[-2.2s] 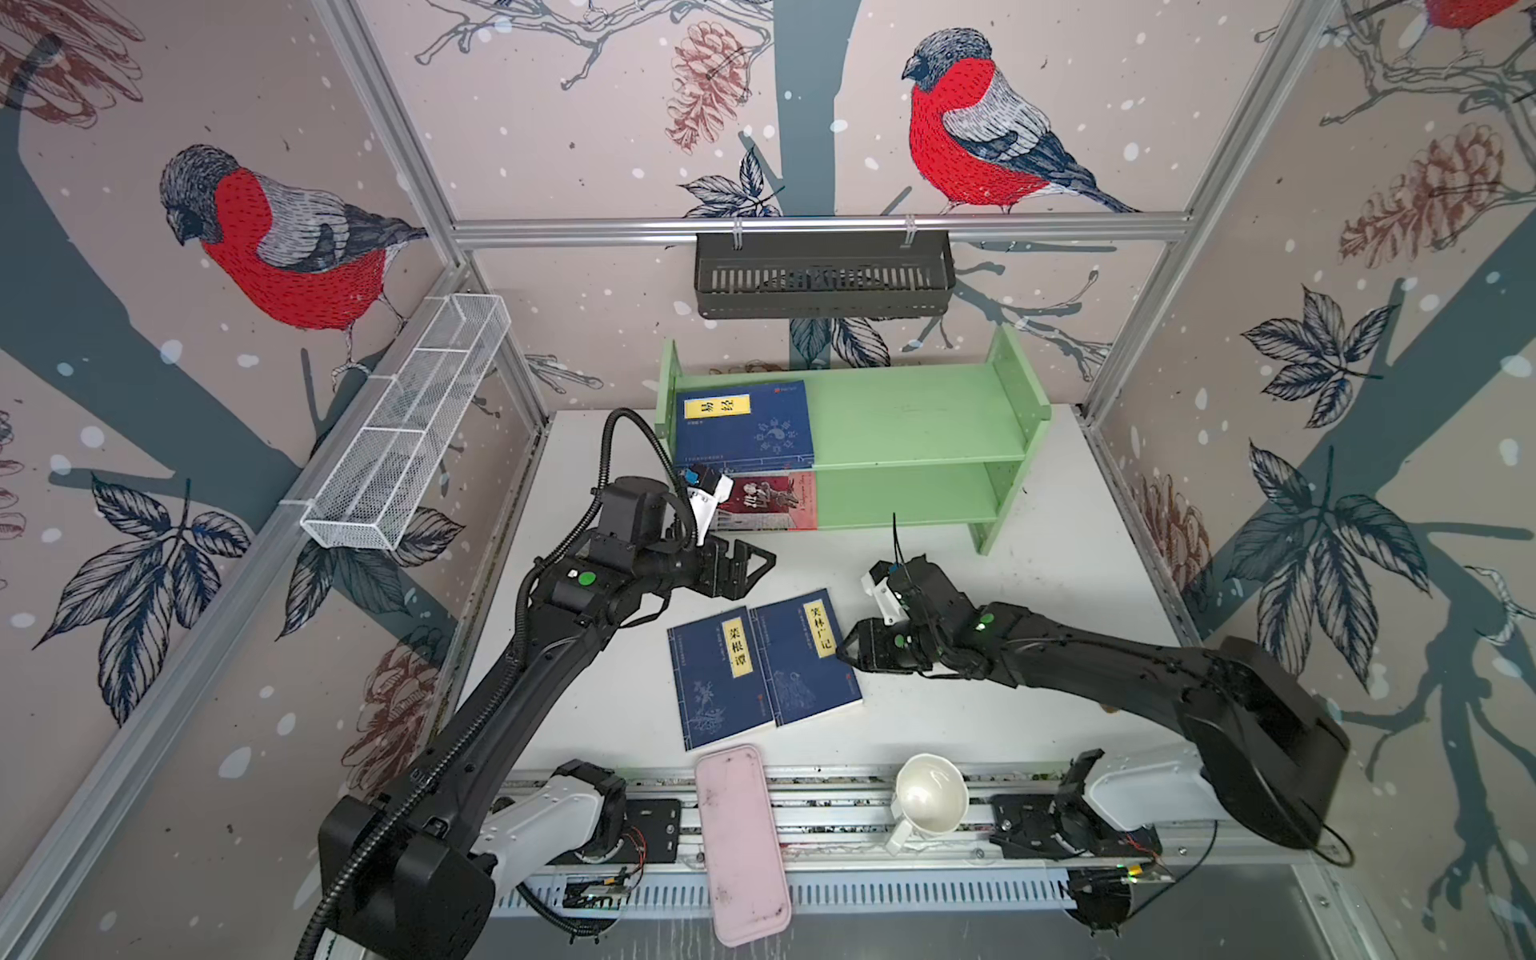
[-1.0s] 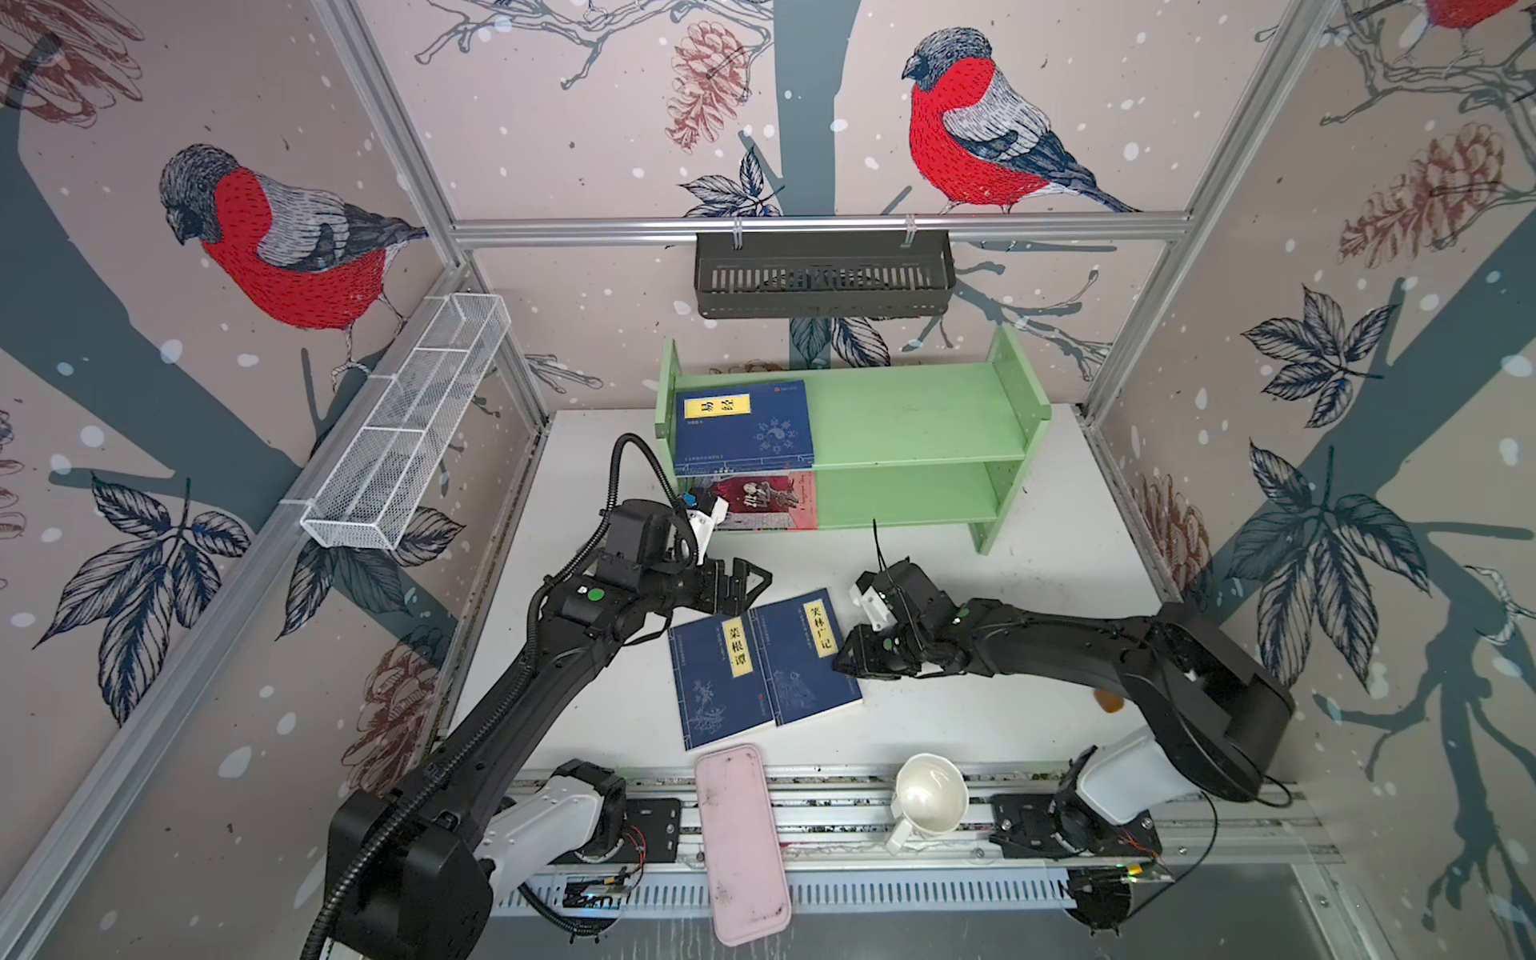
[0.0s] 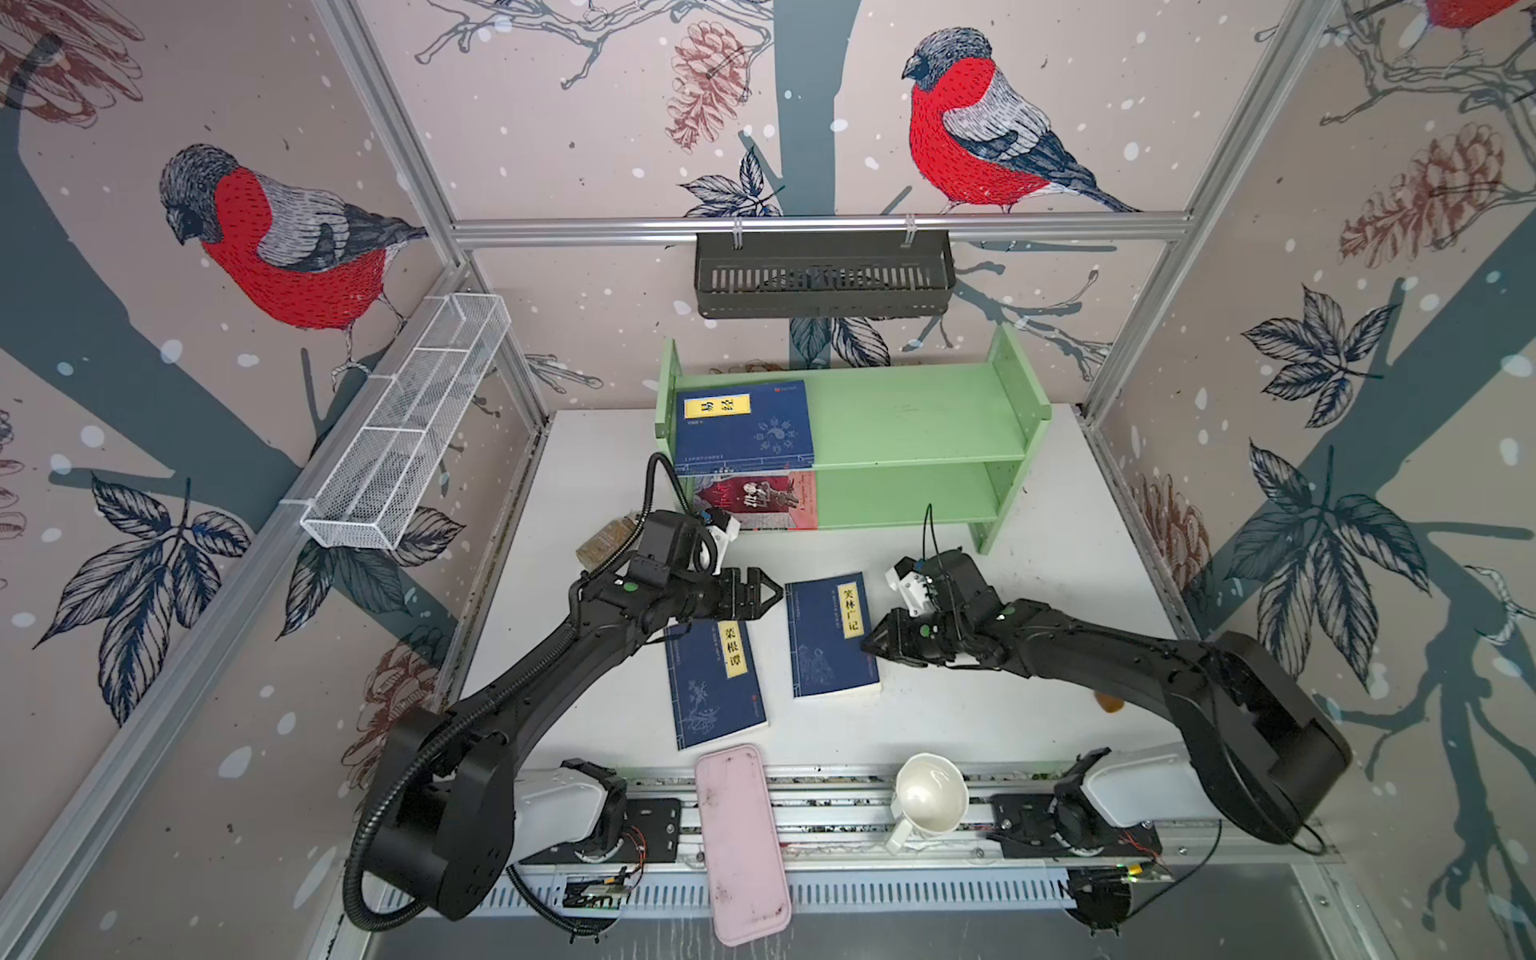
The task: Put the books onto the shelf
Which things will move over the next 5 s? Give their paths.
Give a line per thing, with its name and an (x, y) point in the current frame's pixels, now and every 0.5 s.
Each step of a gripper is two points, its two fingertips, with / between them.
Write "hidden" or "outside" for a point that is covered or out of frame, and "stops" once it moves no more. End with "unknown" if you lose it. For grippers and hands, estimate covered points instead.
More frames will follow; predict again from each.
robot's left gripper: (739, 595)/(781, 594) (758, 621)/(801, 620) (745, 615)/(789, 614) (742, 608)/(784, 610) (737, 639)/(777, 631) (743, 579)/(782, 589) (649, 420)/(715, 433) (579, 386)/(644, 371) stops
robot's right gripper: (863, 646)/(872, 648) (874, 636)/(890, 640) (870, 618)/(885, 621) (873, 541)/(891, 539) (880, 555)/(898, 553) (863, 423)/(889, 422) (824, 386)/(847, 386) (803, 397)/(821, 395) (796, 403)/(810, 400) stops

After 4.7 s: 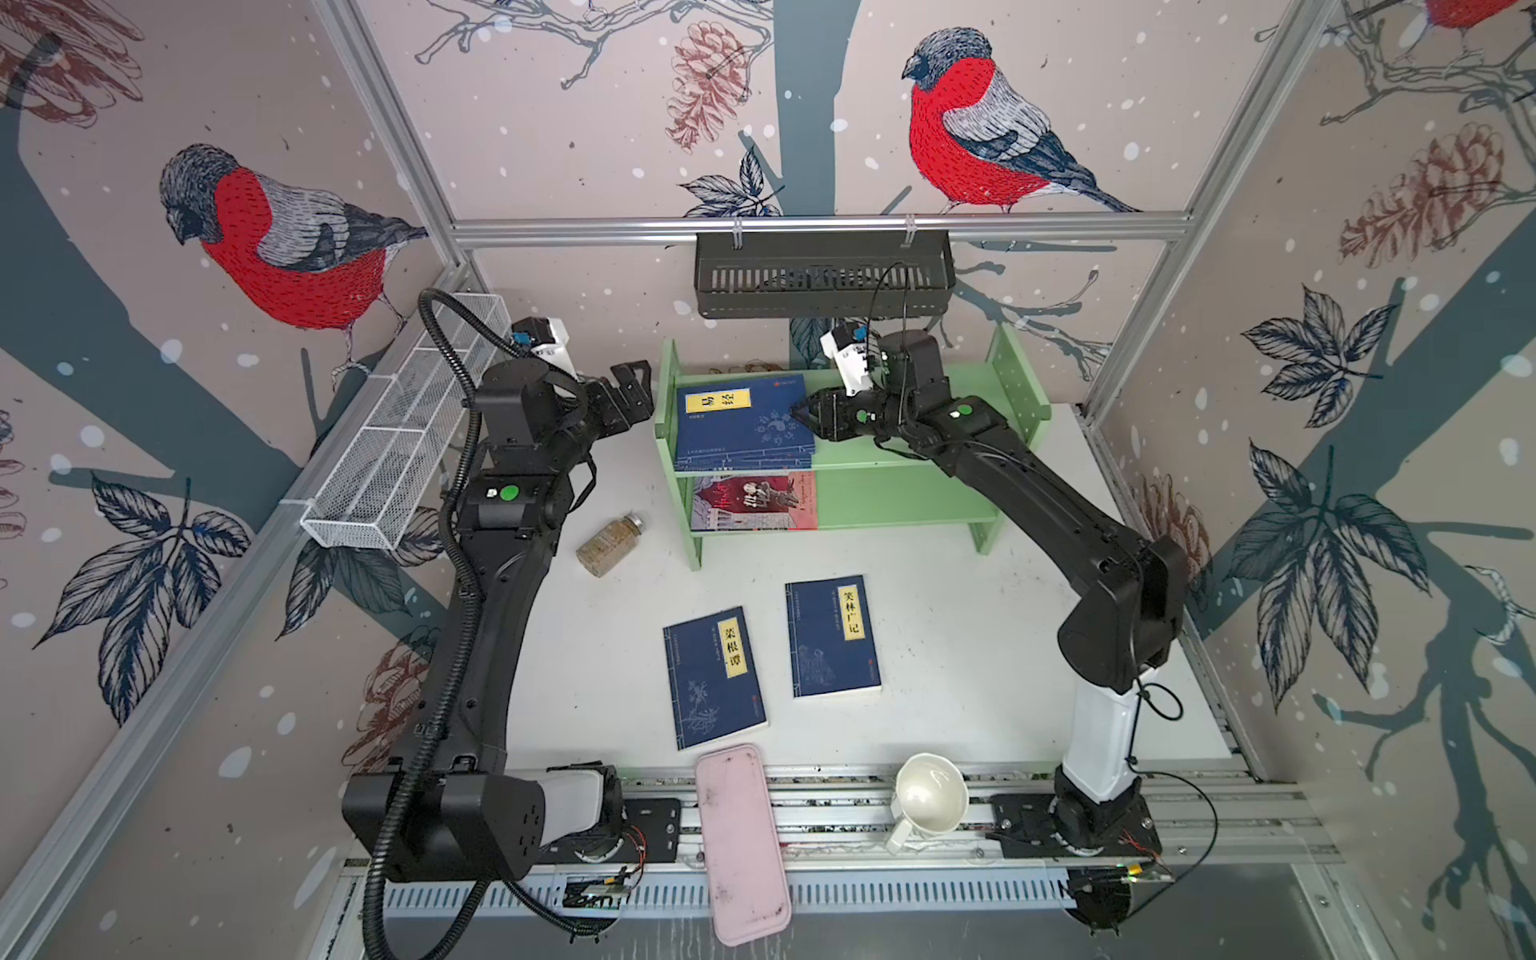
robot's right gripper: (790, 411)/(805, 408) (788, 409)/(803, 405) (787, 414)/(803, 410) (799, 408)/(821, 402) (806, 477)/(831, 461) (798, 472)/(826, 453) (796, 470)/(822, 452) (793, 470)/(819, 451) stops

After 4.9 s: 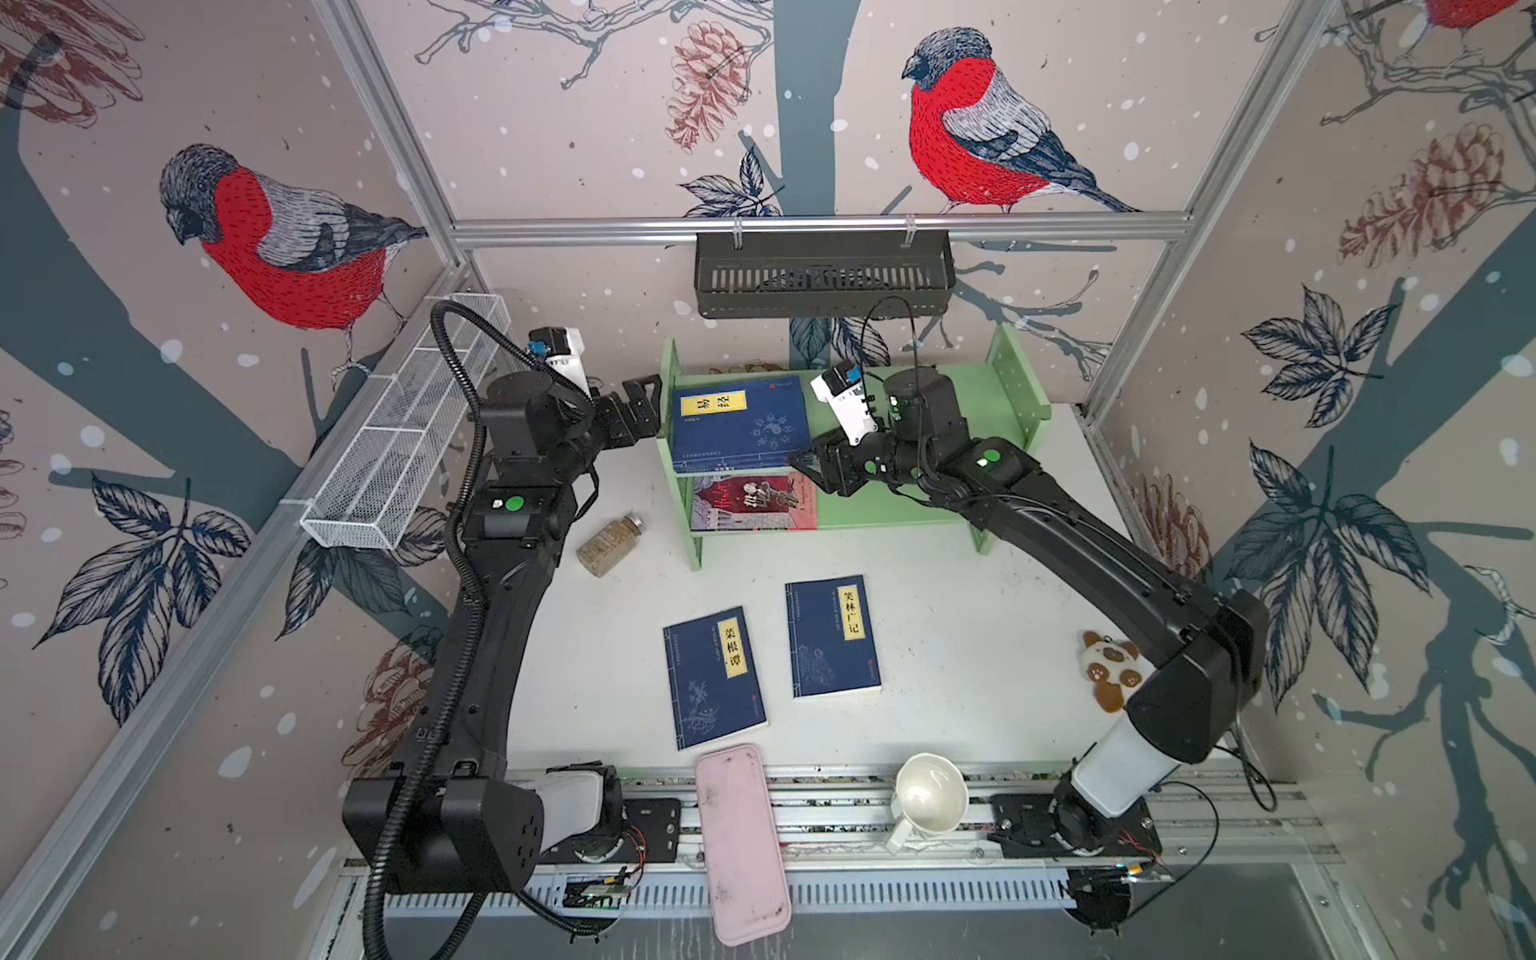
robot's left gripper: (599, 390)/(657, 379) (599, 393)/(657, 382) (599, 393)/(657, 382) (598, 392)/(657, 382) (599, 411)/(660, 405) (683, 566)/(721, 556) (705, 643)/(738, 627) (730, 644)/(763, 629) (748, 640)/(781, 627) (755, 637)/(788, 626) (767, 637)/(800, 627)
robot's right gripper: (791, 458)/(812, 444) (790, 458)/(812, 444) (789, 464)/(809, 451) (788, 466)/(810, 452) (841, 462)/(866, 448) (875, 590)/(898, 583) (881, 635)/(908, 637) (871, 639)/(894, 643) (853, 629)/(871, 631) stops

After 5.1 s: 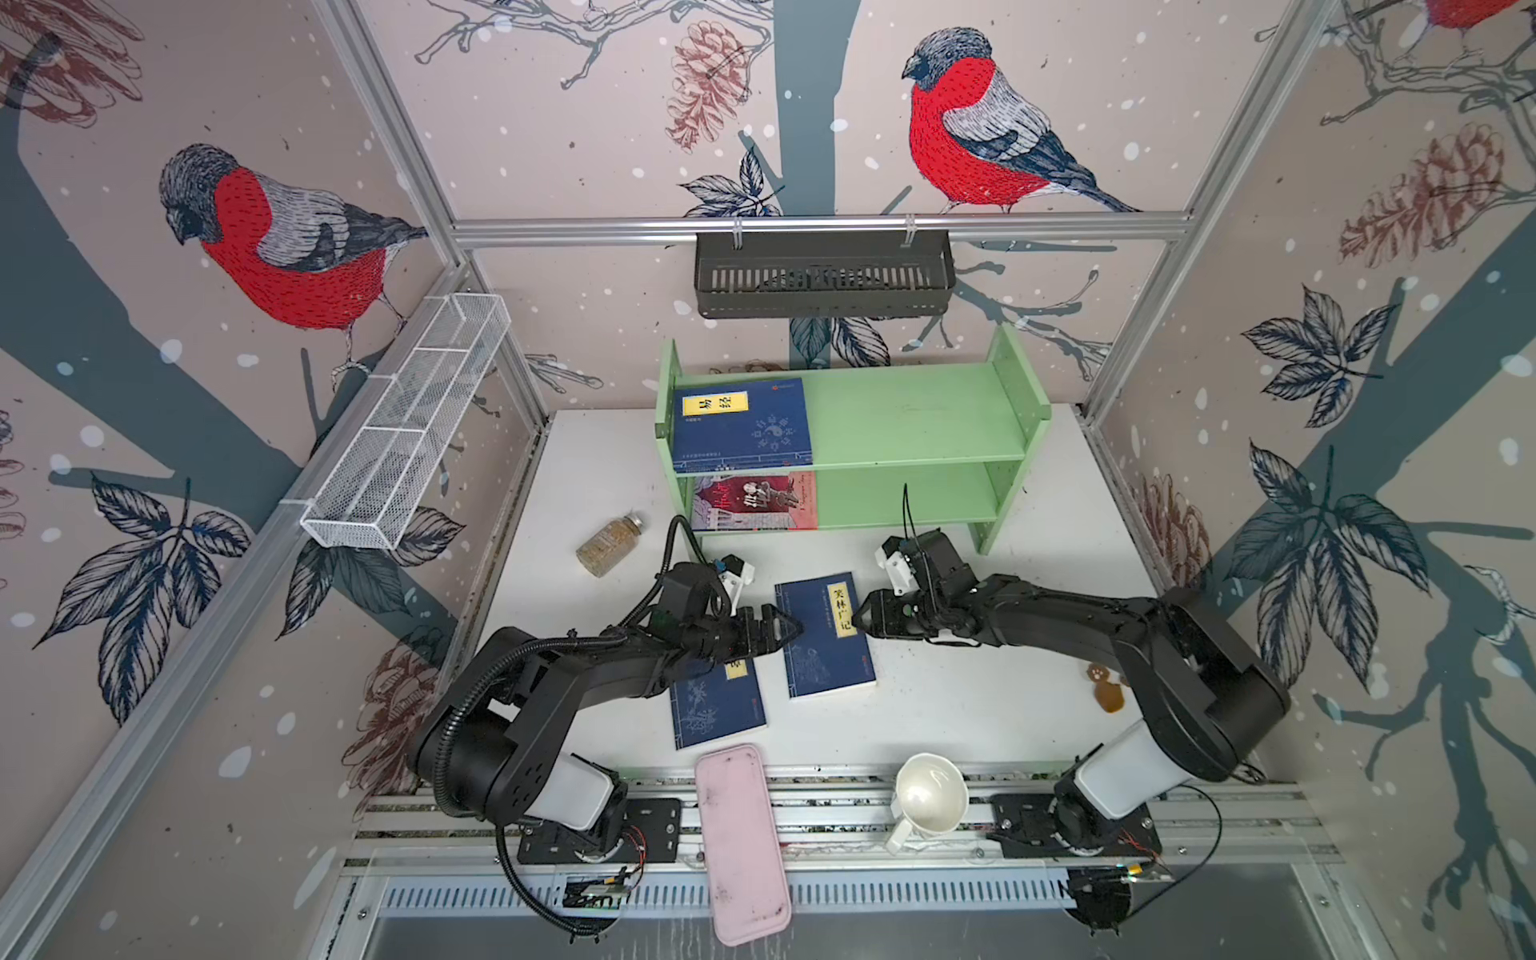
blue book with yellow label: (826, 634) (826, 633) (825, 631) (819, 629) (816, 630) (813, 631) (807, 629) (811, 579) (805, 430) (789, 382) (773, 378)
robot's left gripper: (769, 639)/(802, 630) (777, 639)/(808, 631) (784, 637)/(817, 630) (768, 634)/(805, 626) (762, 607)/(794, 603) (785, 611)/(794, 608) (787, 604)/(789, 604) (795, 556)/(796, 560) (782, 395)/(785, 398) (748, 358)/(748, 358) (740, 376)/(740, 375)
robot's right gripper: (853, 622)/(873, 624) (843, 632)/(862, 633) (848, 635)/(852, 635) (846, 622)/(848, 622) (854, 613)/(856, 612) (840, 624)/(841, 623) (853, 595)/(865, 587) (918, 529)/(936, 516) (926, 485)/(932, 467) (835, 459)/(845, 443) (801, 419)/(802, 415)

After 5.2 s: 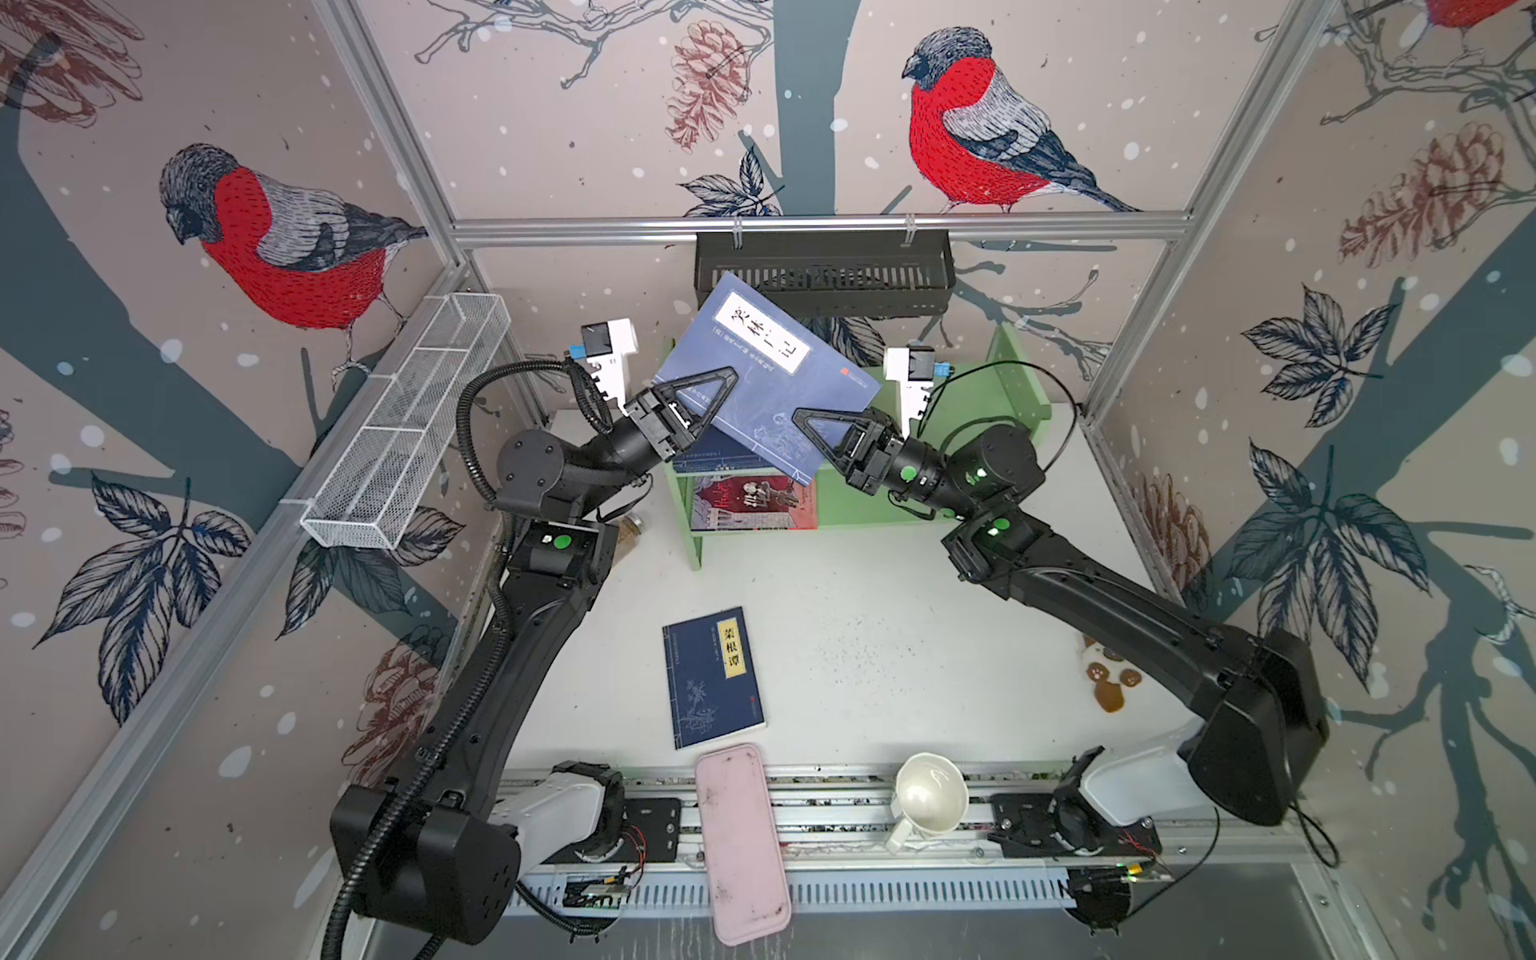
blue book with yellow label: (768, 377) (791, 386) (787, 407) (776, 402) (771, 388) (777, 375) (765, 390) (754, 403) (752, 407) stops
robot's left gripper: (734, 376)/(734, 375) (721, 415)/(724, 424) (728, 429)/(729, 430) (721, 410)/(722, 411) (716, 415)/(718, 415) (651, 371)/(692, 377) (636, 372)/(684, 376) (648, 377)/(693, 381) stops
robot's right gripper: (798, 411)/(798, 409) (829, 404)/(829, 402) (822, 428)/(821, 427) (832, 427)/(831, 425) (821, 423)/(820, 423) (829, 398)/(830, 399) (810, 407)/(811, 408) (801, 416)/(803, 418) stops

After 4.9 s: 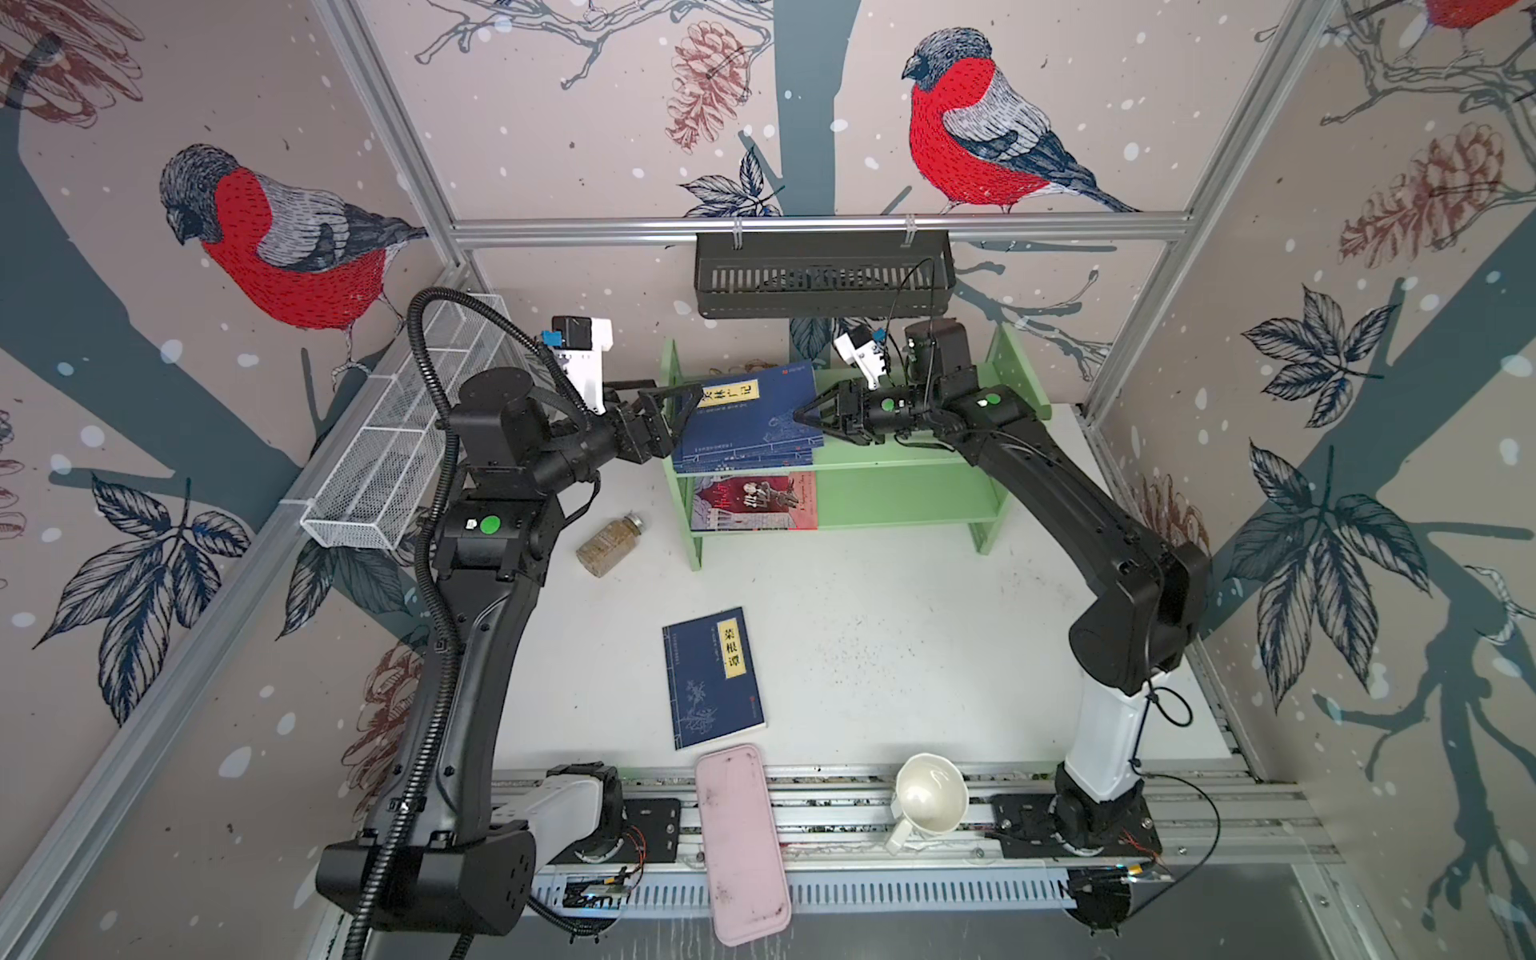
blue book with yellow label: (713, 677) (713, 677) (713, 677) (713, 677) (713, 677) (713, 677) (713, 677) (738, 673) (744, 672) (750, 666) (773, 646)
robot's left gripper: (655, 383)/(698, 388) (655, 385)/(699, 390) (649, 384)/(696, 391) (628, 407)/(681, 416) (632, 515)/(679, 505) (649, 632)/(690, 606) (663, 676)/(701, 646) (694, 666)/(724, 640) (702, 666)/(731, 642) (692, 633)/(721, 611) (681, 559)/(714, 554)
robot's right gripper: (794, 416)/(805, 422) (784, 417)/(800, 422) (788, 413)/(811, 418) (812, 414)/(833, 416) (814, 539)/(835, 528) (824, 630)/(848, 622) (785, 653)/(810, 650) (766, 663)/(791, 663) (763, 657)/(779, 658) (776, 654)/(778, 654) (803, 625)/(805, 625)

